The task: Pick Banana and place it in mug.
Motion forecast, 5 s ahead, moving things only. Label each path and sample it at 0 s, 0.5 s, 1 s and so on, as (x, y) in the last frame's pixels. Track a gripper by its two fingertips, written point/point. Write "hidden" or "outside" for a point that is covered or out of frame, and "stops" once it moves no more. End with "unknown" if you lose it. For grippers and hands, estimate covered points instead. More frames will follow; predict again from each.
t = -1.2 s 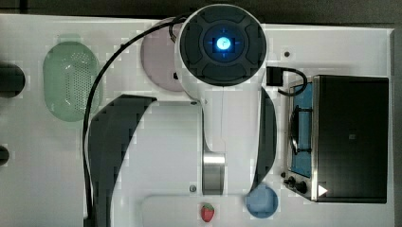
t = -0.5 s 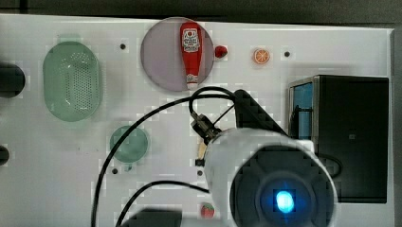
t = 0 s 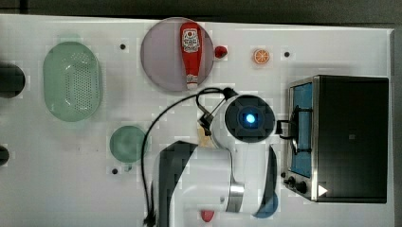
gripper: (236, 150)/(210, 128) (230, 155)/(203, 147) (227, 138)/(202, 136) (220, 142)/(201, 141) (218, 135)/(207, 135) (226, 141)/(214, 140) (227, 146)/(213, 145) (166, 153)/(151, 152) (115, 169)/(102, 167) (121, 145)/(110, 141) (135, 151)/(111, 141)

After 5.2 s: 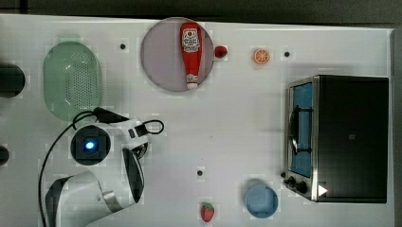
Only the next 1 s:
gripper: (134, 148)/(107, 138) (137, 148)/(105, 133) (201, 167)/(165, 134)

